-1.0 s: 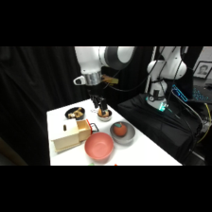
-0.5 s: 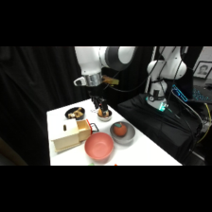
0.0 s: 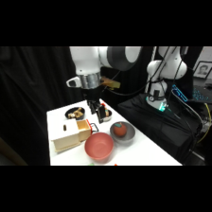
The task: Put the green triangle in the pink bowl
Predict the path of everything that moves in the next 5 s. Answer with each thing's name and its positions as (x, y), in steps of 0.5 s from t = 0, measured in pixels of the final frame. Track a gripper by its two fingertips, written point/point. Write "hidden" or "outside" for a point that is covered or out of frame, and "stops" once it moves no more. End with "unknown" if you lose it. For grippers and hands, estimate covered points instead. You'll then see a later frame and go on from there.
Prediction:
gripper: (93, 113)/(100, 122) (85, 129)/(92, 142) (81, 143)/(88, 161) (79, 154)/(85, 174) (83, 163)/(89, 184) (86, 166)/(91, 187) (87, 171)/(90, 185) (87, 176)/(88, 180) (87, 177)/(87, 180) (83, 176)/(84, 179) (86, 168)/(87, 171)

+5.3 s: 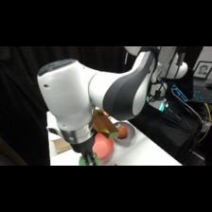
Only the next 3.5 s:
green foam triangle block: (89, 163) (91, 152) (94, 141) (95, 139) (97, 139) (99, 145) (101, 149) (101, 150)
gripper: (89, 161)/(90, 164) (93, 147)/(94, 149) (94, 138)/(95, 140) (95, 136)/(95, 138) (98, 137)/(98, 139) (97, 138)/(99, 143) (95, 135)/(99, 147) (95, 131)/(98, 143)

